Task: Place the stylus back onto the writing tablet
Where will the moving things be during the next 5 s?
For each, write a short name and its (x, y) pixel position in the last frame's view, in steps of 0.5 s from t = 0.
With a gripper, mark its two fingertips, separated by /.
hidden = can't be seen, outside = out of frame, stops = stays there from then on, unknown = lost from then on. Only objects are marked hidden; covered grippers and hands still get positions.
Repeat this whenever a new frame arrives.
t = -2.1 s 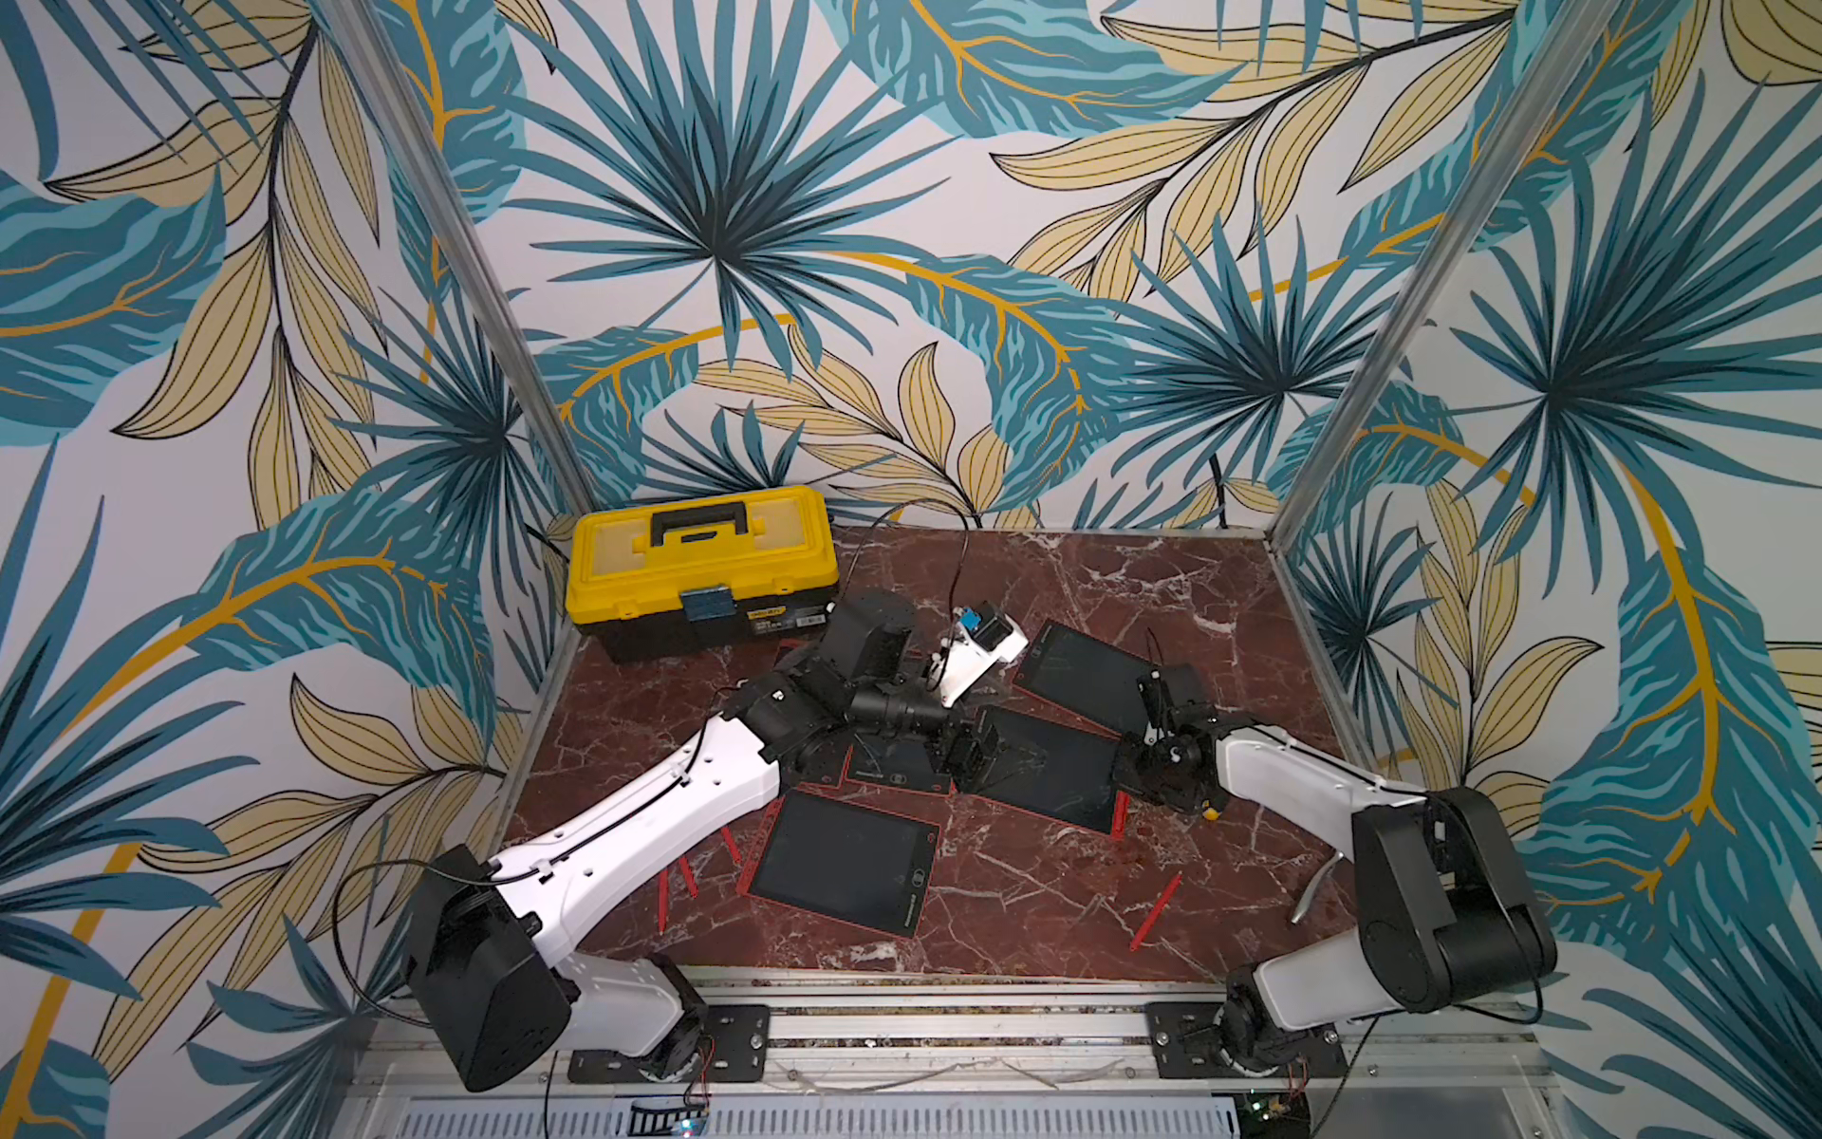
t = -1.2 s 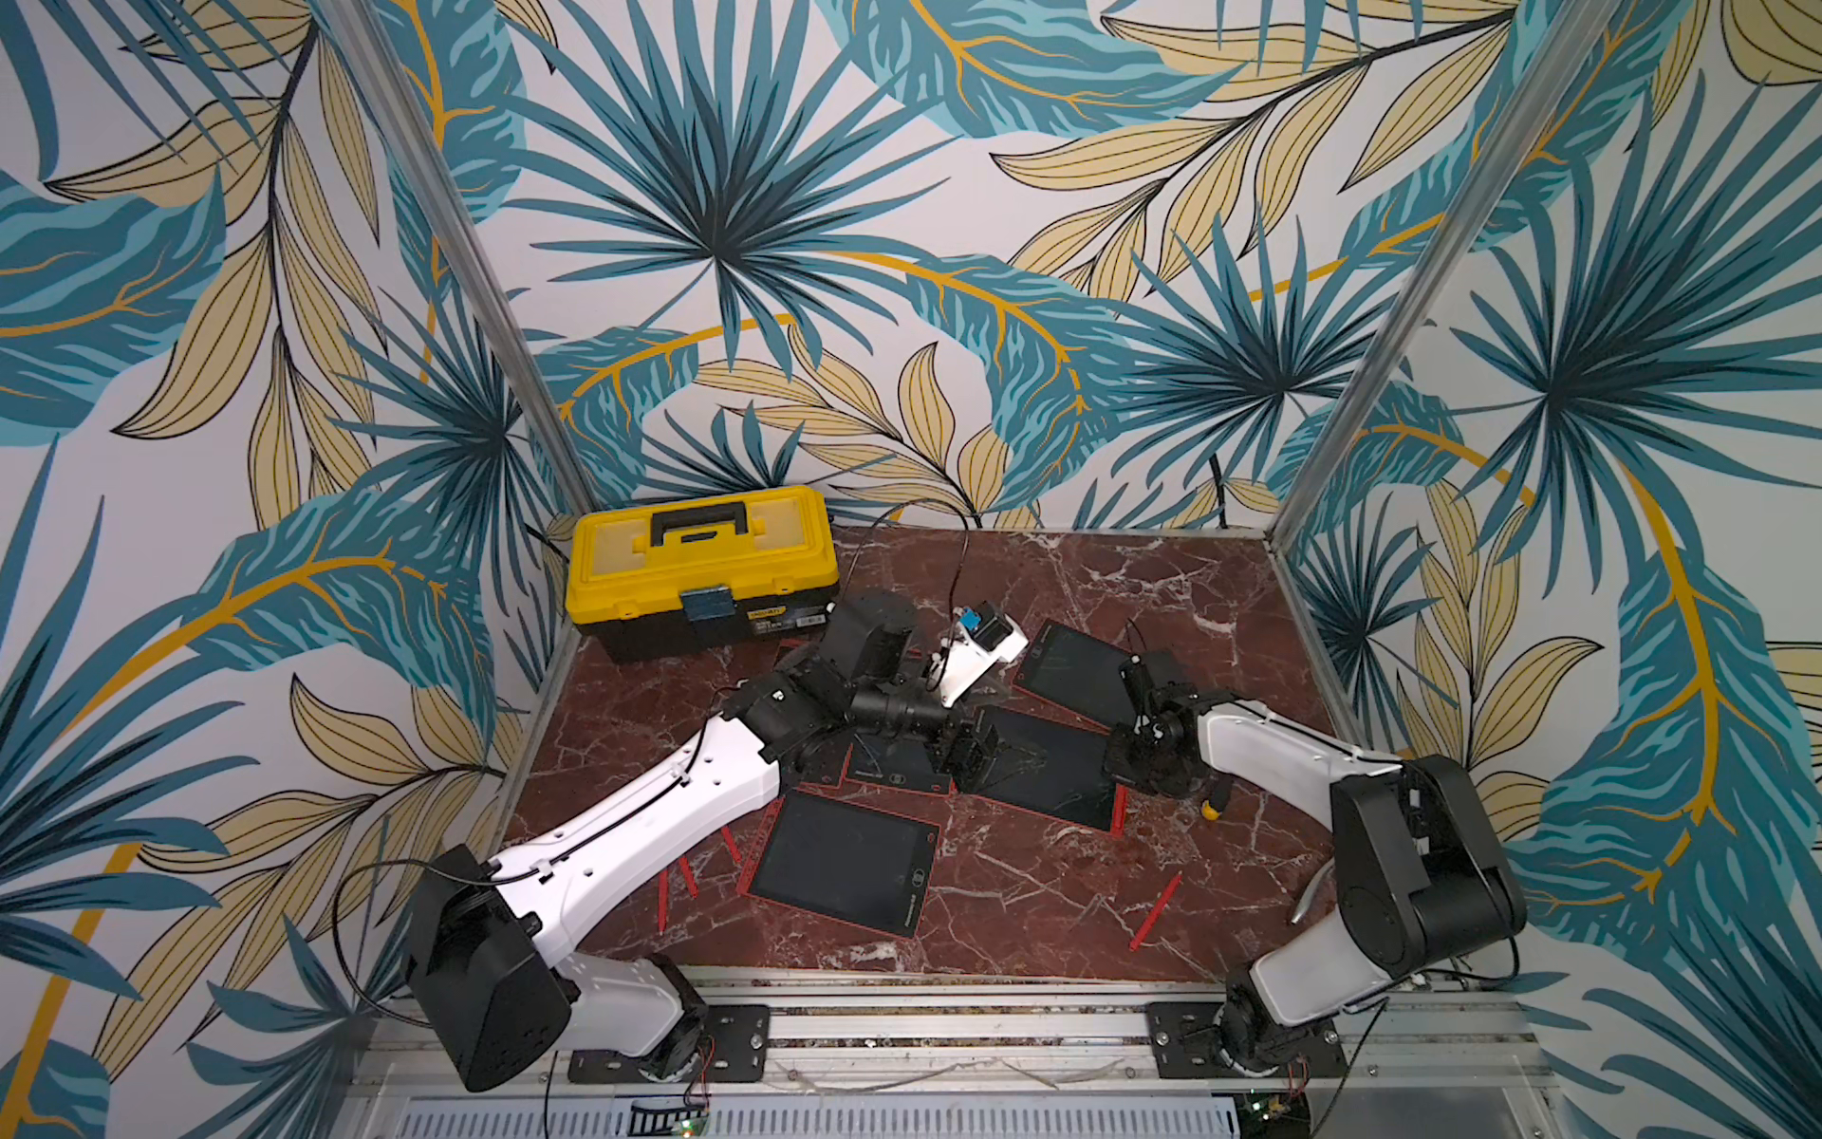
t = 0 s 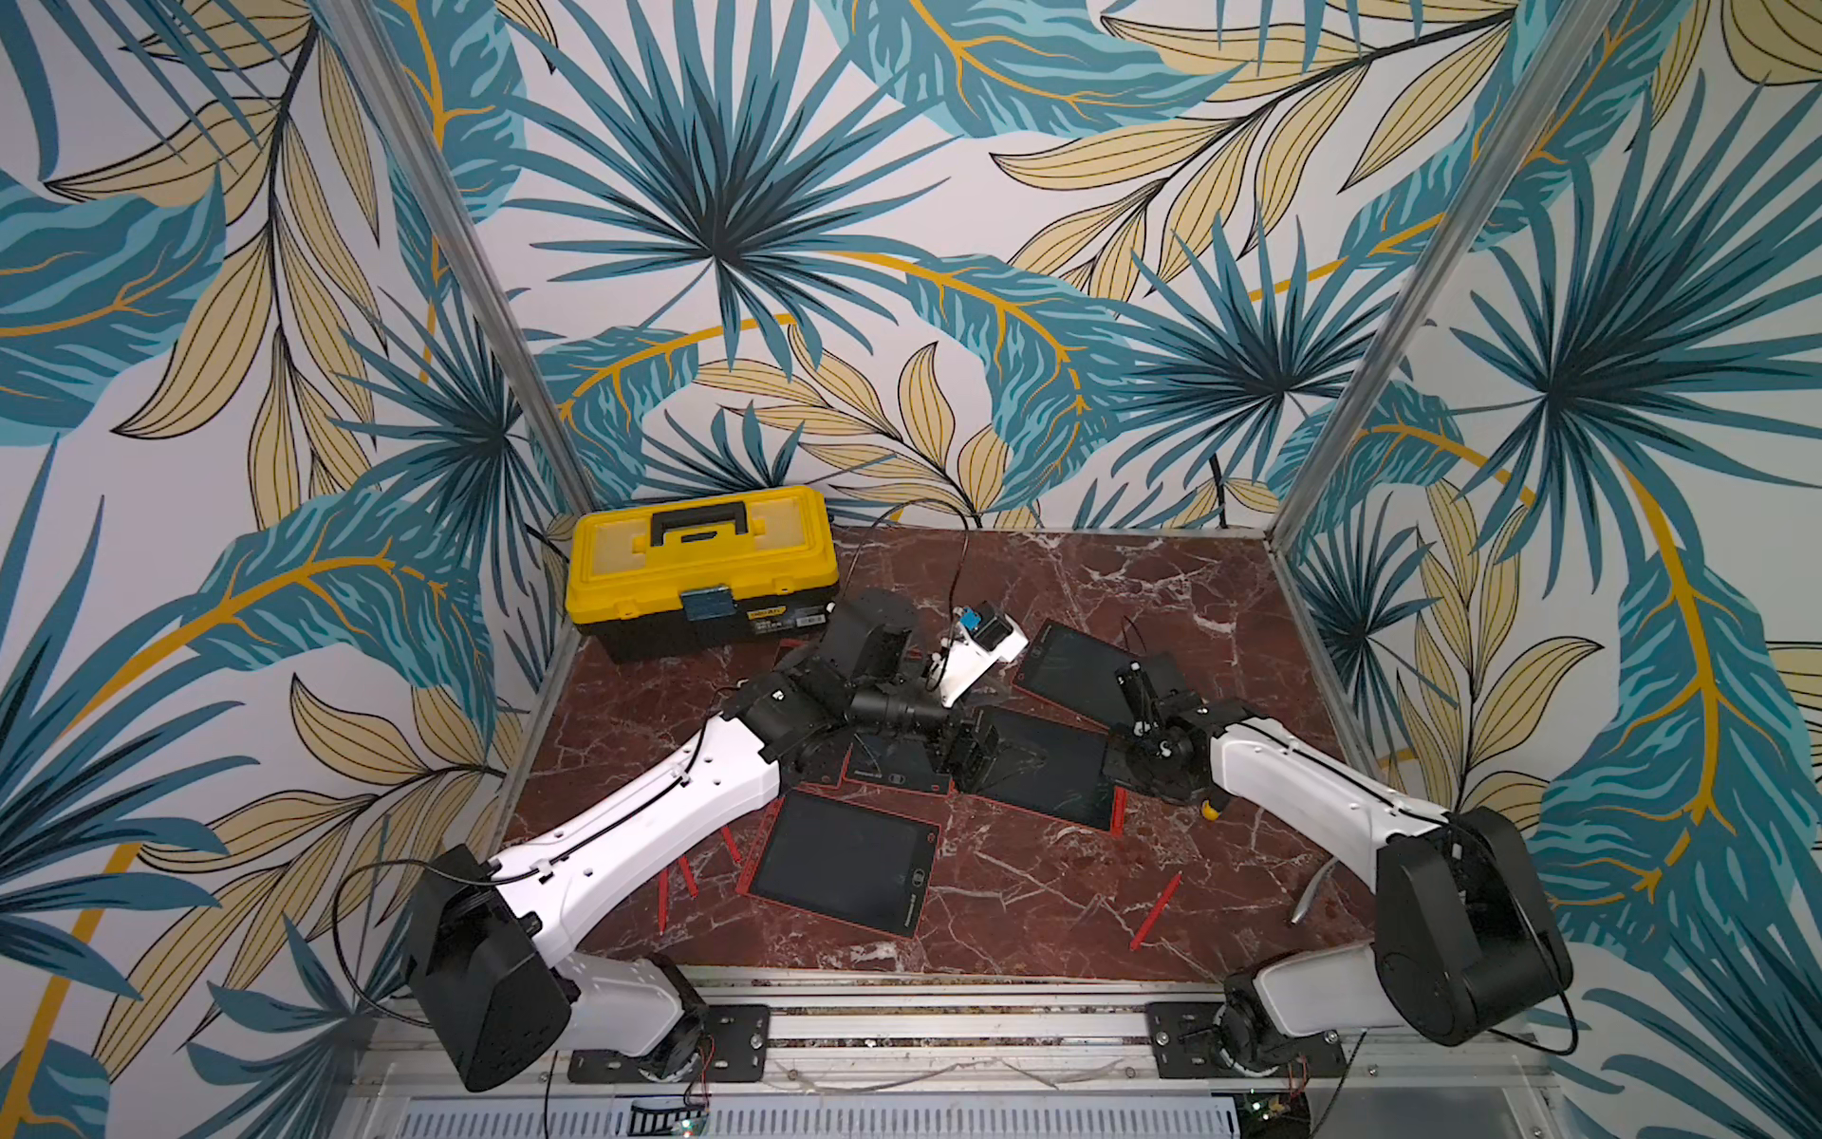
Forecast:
right gripper: (1107, 780)/(1110, 763) (1102, 803)/(1104, 786) (1099, 812)/(1102, 794) (1104, 817)/(1107, 800) (1102, 817)/(1104, 800) (1104, 806)/(1107, 789) (1109, 787)/(1112, 770) (1103, 779)/(1106, 761) stops

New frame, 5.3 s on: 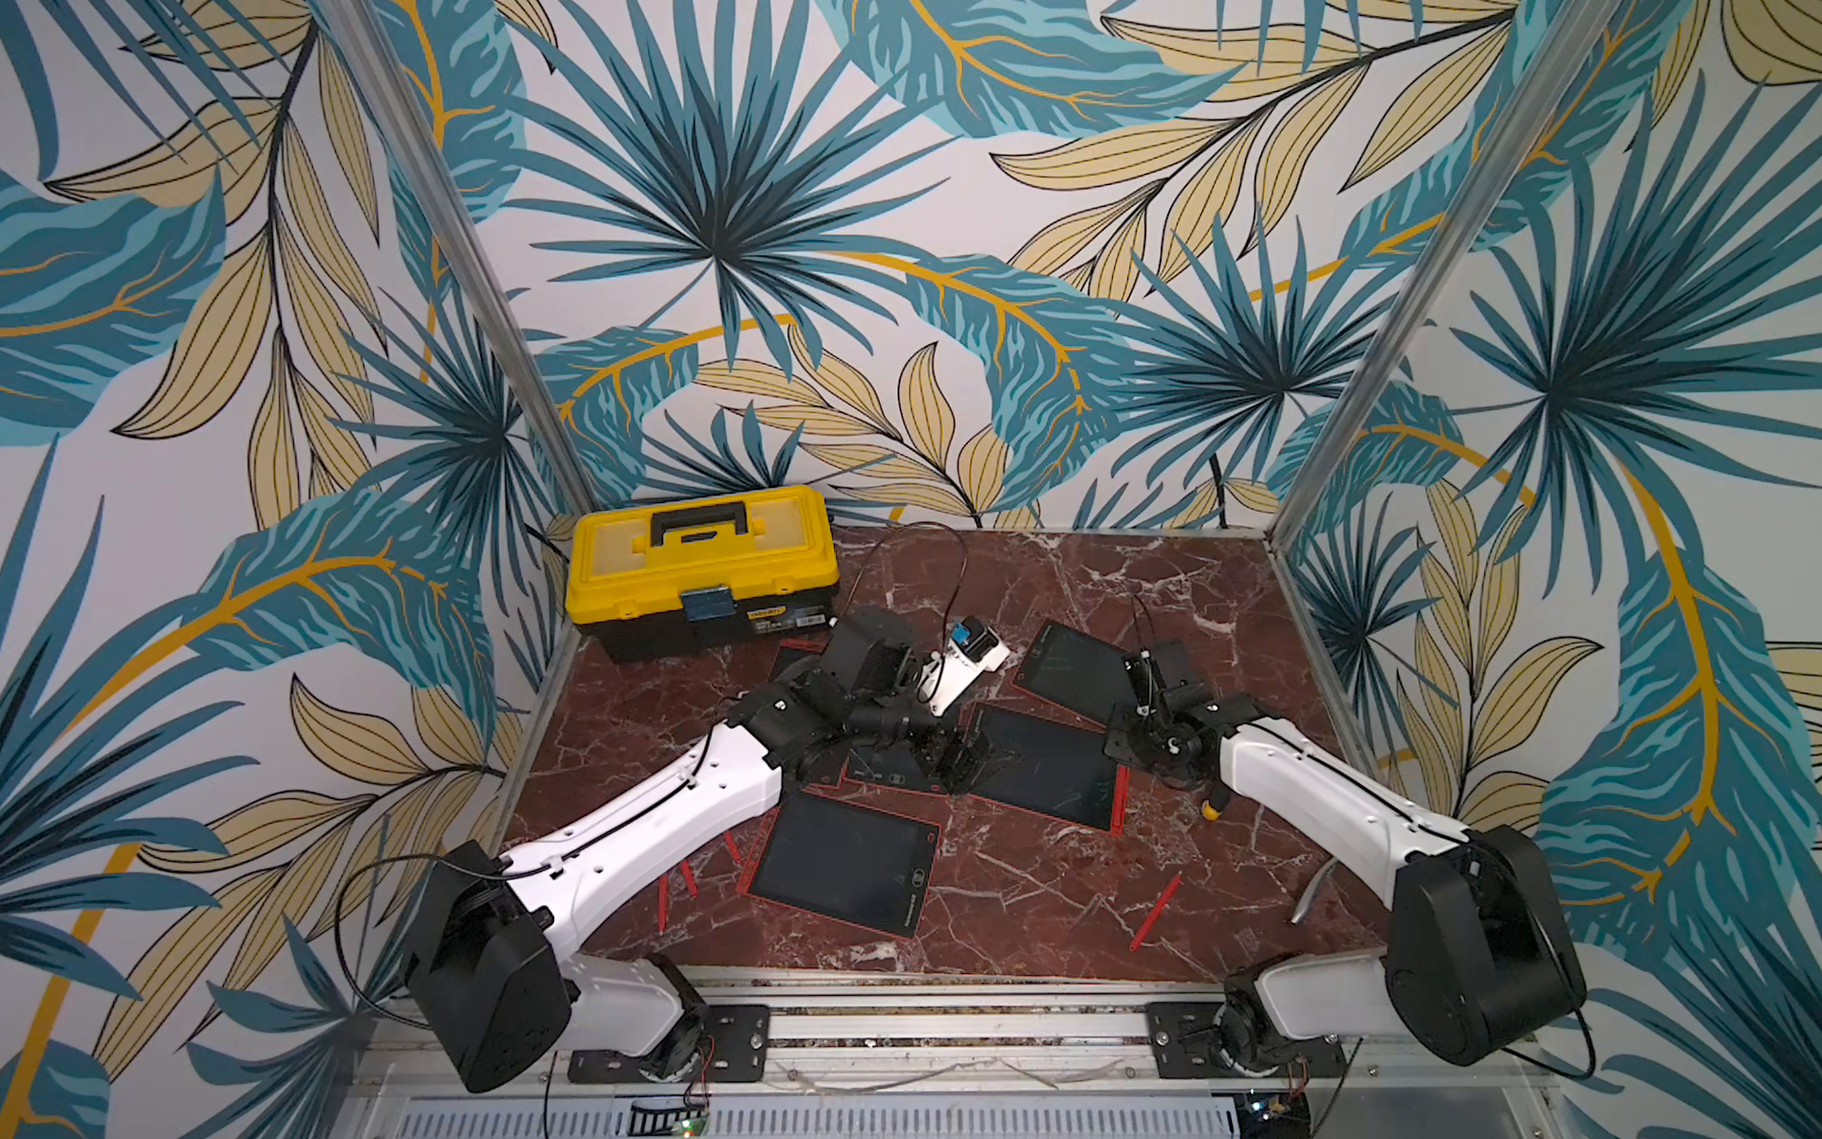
red-framed writing tablet: (1039, 769) (1039, 769) (1039, 769) (1039, 769) (1039, 769) (1039, 769) (1039, 769) (1039, 769) (1041, 771) (1042, 793) (1038, 817)
red-framed writing tablet: (1096, 678) (1096, 678) (1096, 678) (1096, 678) (1096, 678) (1096, 678) (1096, 678) (1096, 678) (1096, 681) (1089, 704) (1080, 724)
red stylus: (1119, 806) (1119, 806) (1119, 806) (1119, 806) (1119, 806) (1119, 806) (1119, 806) (1119, 806) (1120, 808) (1119, 834) (1116, 863)
left gripper: (968, 783)/(976, 760) (988, 757)/(999, 735) stops
right gripper: (1107, 757)/(1110, 740) (1127, 772)/(1130, 755) (1133, 792)/(1136, 775) (1144, 837)/(1147, 820) (1154, 749)/(1157, 732) (1157, 716)/(1160, 699) (1159, 700)/(1162, 683) (1159, 703)/(1162, 686) (1159, 710)/(1162, 693) (1154, 733)/(1157, 716) (1150, 759)/(1152, 741)

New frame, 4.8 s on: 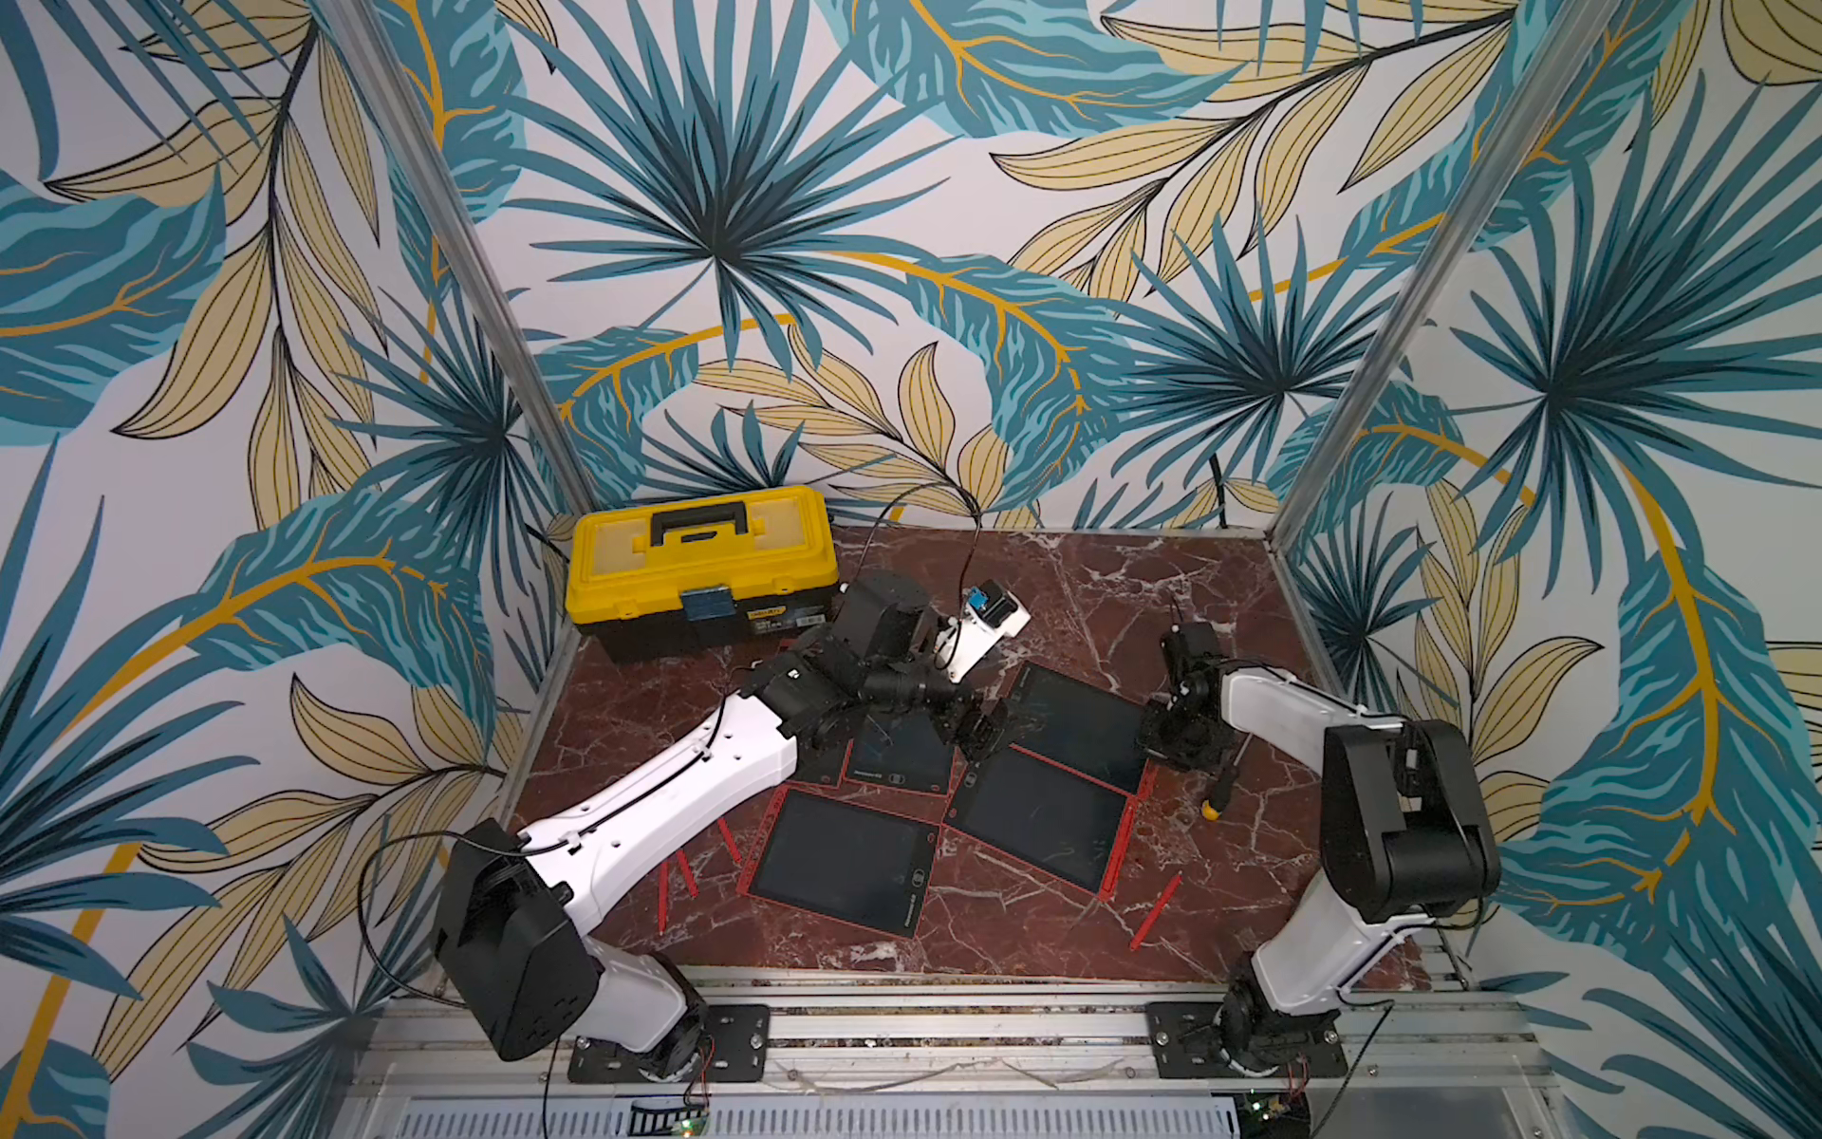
red stylus: (1156, 911) (1156, 911) (1156, 911) (1156, 911) (1156, 911) (1155, 913) (1153, 914) (1149, 907) (1143, 894) (1135, 878) (1127, 863)
left gripper: (994, 749)/(1005, 726) (1005, 755)/(1016, 729) (1013, 740)/(1025, 715) (1030, 747)/(1042, 722) (1047, 761)/(1061, 739) (1044, 753)/(1057, 730) (1040, 744)/(1052, 721) (1034, 744)/(1046, 721) (1028, 750)/(1039, 727) stops
right gripper: (1147, 752)/(1150, 735) (1153, 769)/(1156, 752) (1155, 797)/(1160, 780) (1158, 826)/(1164, 809) (1161, 851)/(1166, 833) (1156, 860)/(1162, 843) (1152, 870)/(1158, 853) (1146, 868)/(1152, 851) (1141, 856)/(1147, 839) (1137, 838)/(1143, 821) (1133, 820)/(1139, 803)

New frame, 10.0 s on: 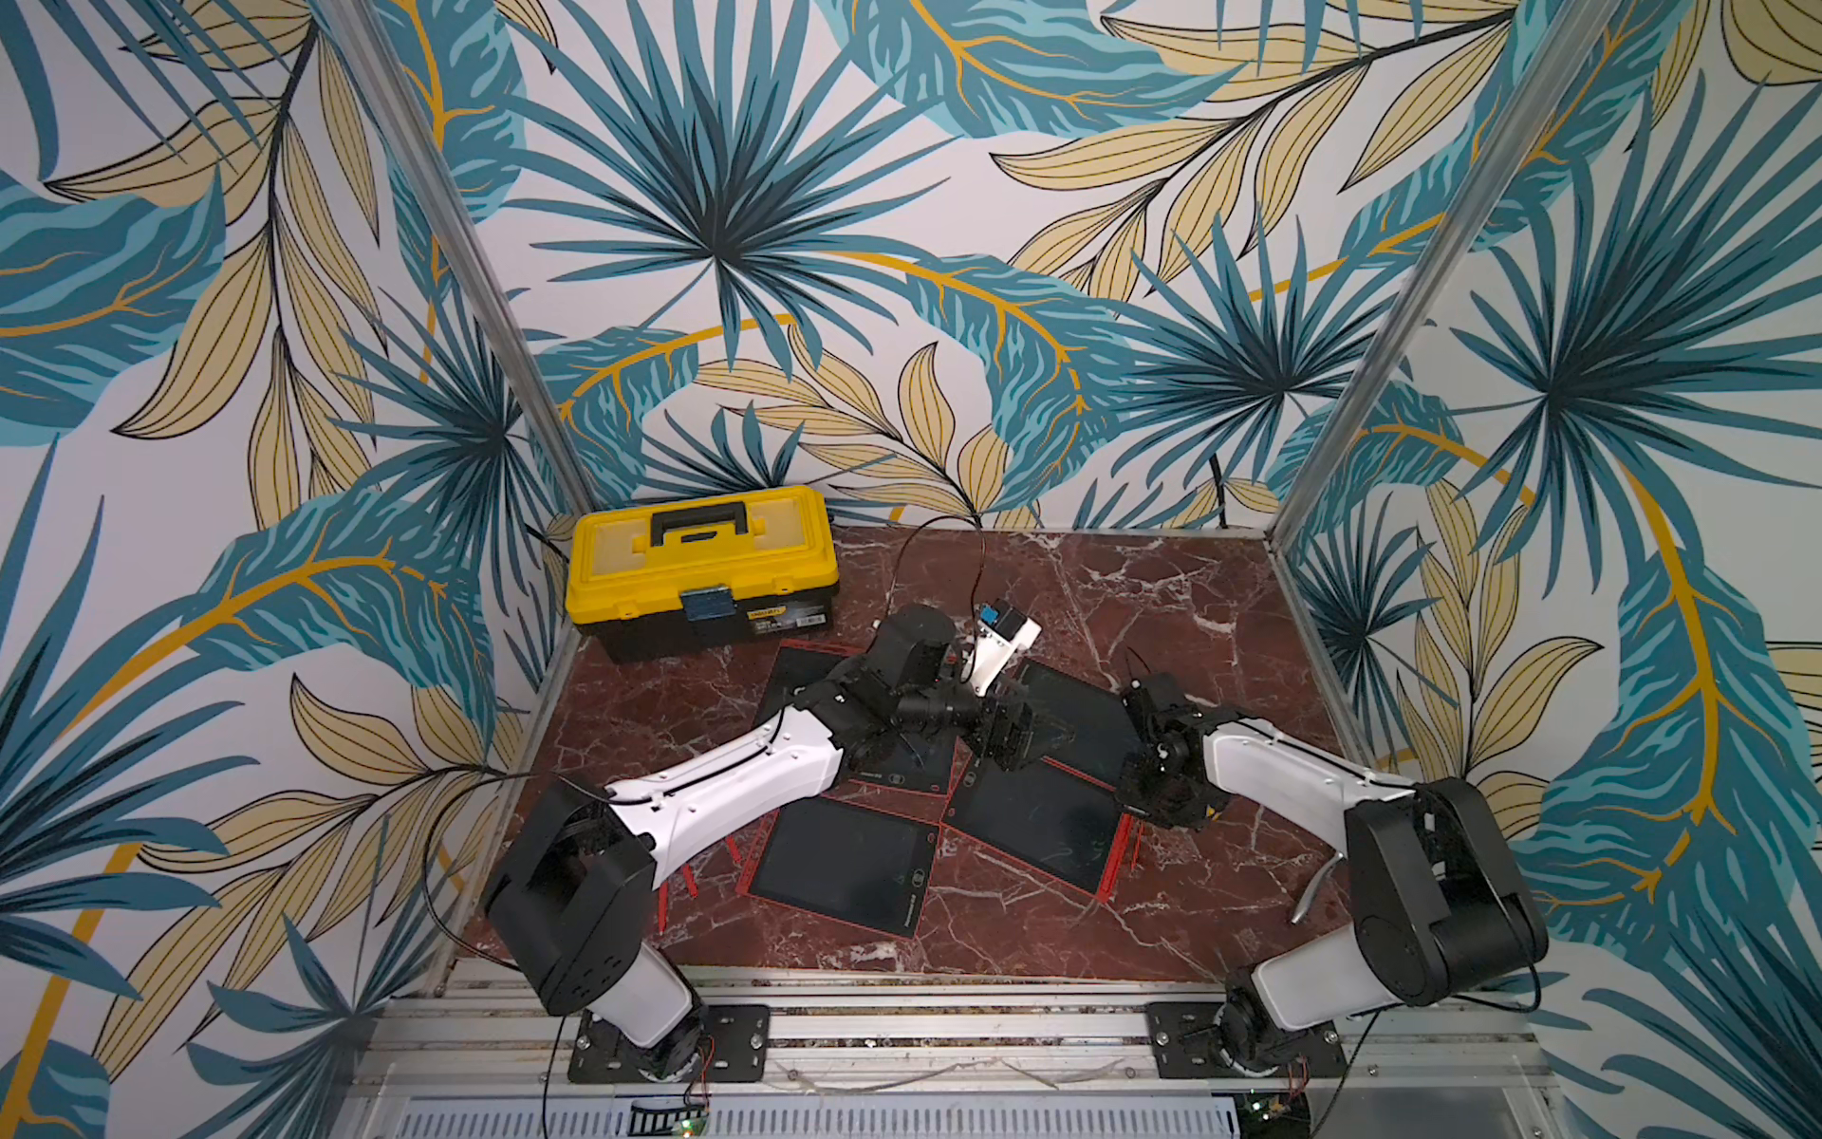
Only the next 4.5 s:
red stylus: (1125, 846) (1125, 846) (1126, 828) (1133, 801) (1142, 780) stops
right gripper: (1119, 800)/(1125, 783) (1122, 800)/(1127, 783) (1136, 782)/(1142, 765) (1147, 752)/(1152, 735) (1153, 732)/(1159, 715) stops

